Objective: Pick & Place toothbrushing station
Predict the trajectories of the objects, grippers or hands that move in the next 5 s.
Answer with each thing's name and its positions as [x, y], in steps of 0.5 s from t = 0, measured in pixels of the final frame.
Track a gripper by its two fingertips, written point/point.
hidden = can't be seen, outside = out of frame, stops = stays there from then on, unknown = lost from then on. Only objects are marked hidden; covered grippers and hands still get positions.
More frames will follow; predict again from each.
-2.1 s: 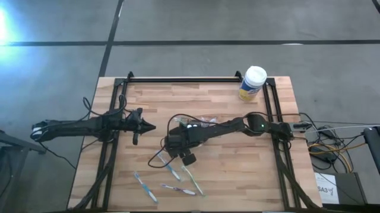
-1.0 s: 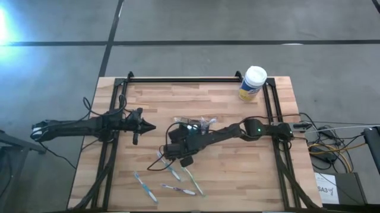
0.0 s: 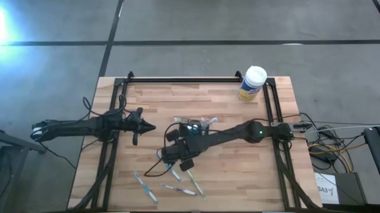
pale green and white toothbrush: hidden [178, 145] [185, 143] [183, 137] [177, 134] [175, 134] [175, 134] [175, 135] [174, 134] [173, 131] [179, 129]
robot's left gripper: [156, 127]/[156, 128] [154, 132]/[154, 132] [152, 134]/[152, 135] [154, 131]/[152, 136] [168, 127]/[164, 137] [176, 128]/[173, 138] [175, 131]/[175, 133] [175, 133]/[175, 134] [172, 137]/[172, 138] [174, 128]/[174, 129] [180, 126]/[180, 127]
robot's right gripper: [174, 150]/[174, 150] [174, 142]/[174, 141] [188, 143]/[188, 143] [182, 136]/[182, 135] [172, 130]/[172, 130] [172, 130]/[172, 130] [172, 130]/[172, 130] [173, 131]/[173, 130] [191, 130]/[191, 124] [217, 131]/[217, 130] [218, 133]/[218, 133]

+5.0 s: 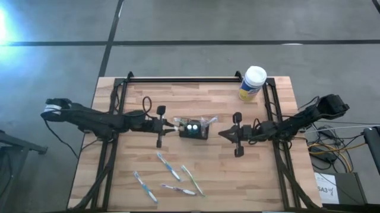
robot's left gripper: [180, 126]/[180, 127] [185, 126]/[185, 127] [186, 126]/[186, 129] [186, 123]/[185, 130] [175, 129]/[172, 139] [152, 130]/[152, 131] [149, 131]/[149, 131] stops
robot's right gripper: [218, 133]/[218, 133] [218, 133]/[218, 133] [218, 133]/[218, 133] [218, 133]/[218, 133] [218, 133]/[218, 133] [218, 133]/[218, 133] [218, 133]/[218, 133] [218, 134]/[218, 134] [213, 139]/[213, 138] [205, 149]/[205, 149] [193, 169]/[193, 169]

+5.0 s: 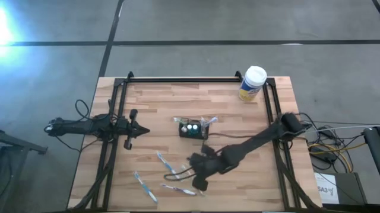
green and white toothbrush: [193, 180] [193, 180] [193, 180] [193, 180] [197, 177] [207, 165] [216, 149] [229, 134] [241, 130] [233, 131] [215, 129]
robot's right gripper: [193, 169]/[193, 169] [190, 179]/[192, 173] [187, 177]/[192, 169] [189, 180]/[194, 172] [194, 174]/[197, 169] [198, 166]/[198, 165] [203, 148]/[203, 147] [227, 127]/[227, 126] [239, 131]/[239, 131] [238, 130]/[238, 130] [210, 131]/[210, 130]

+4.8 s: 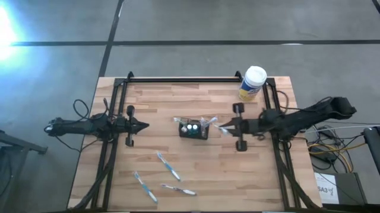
green and white toothbrush: [220, 128] [208, 130] [208, 126] [204, 126] [202, 126] [202, 126] [202, 125] [202, 124] [202, 126] stops
robot's right gripper: [220, 128]/[220, 127] [205, 130]/[205, 130] [208, 125]/[208, 125] [201, 123]/[201, 122] [202, 125]/[202, 125] [201, 127]/[202, 126] [200, 130]/[202, 125] [201, 128]/[203, 120] [198, 132]/[200, 125] [199, 133]/[200, 126] [203, 132]/[205, 125]

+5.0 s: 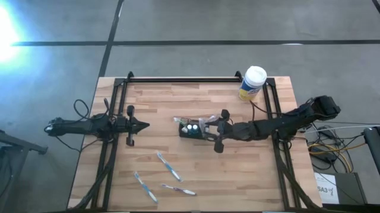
blue and white toothbrush: [169, 166] [169, 166] [169, 166] [169, 166] [169, 166] [168, 166] [168, 167] [172, 167] [177, 168] [181, 162] [181, 148]
robot's left gripper: [149, 125]/[149, 125] [149, 125]/[149, 125] [149, 125]/[149, 126] [150, 126]/[150, 126] [150, 128]/[150, 128] [150, 128]/[150, 129] [150, 129]/[150, 129] [150, 129]/[150, 129] [149, 131]/[149, 131] [149, 130]/[149, 130] [148, 135]/[148, 136]
robot's right gripper: [203, 132]/[205, 125] [200, 131]/[201, 123] [180, 157]/[181, 150] [170, 171]/[171, 166] [170, 169]/[173, 164] [170, 172]/[172, 166] [173, 170]/[174, 168] [176, 168]/[176, 167] [187, 165]/[187, 164] [187, 161]/[187, 160] [183, 148]/[183, 148]

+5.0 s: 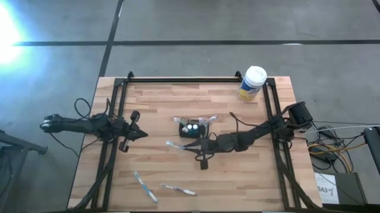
blue and white toothbrush: [181, 148] [168, 133] [167, 124] [172, 116] [174, 115] [171, 118] [166, 128] [172, 129] [180, 126] [183, 127] [183, 129]
robot's left gripper: [148, 135]/[148, 136] [154, 128]/[152, 136] [161, 118]/[160, 129] [169, 107]/[170, 117] [174, 105]/[176, 111] [172, 111]/[172, 113] [163, 121]/[163, 122] [175, 128]/[176, 129] [182, 123]/[182, 125] [185, 124]/[185, 125] [188, 126]/[188, 127]
robot's right gripper: [183, 148]/[183, 148] [175, 134]/[175, 134] [173, 126]/[173, 126] [176, 118]/[177, 118] [178, 116]/[178, 116] [178, 121]/[179, 118] [188, 129]/[190, 123] [206, 134]/[206, 133] [213, 145]/[213, 145] stops

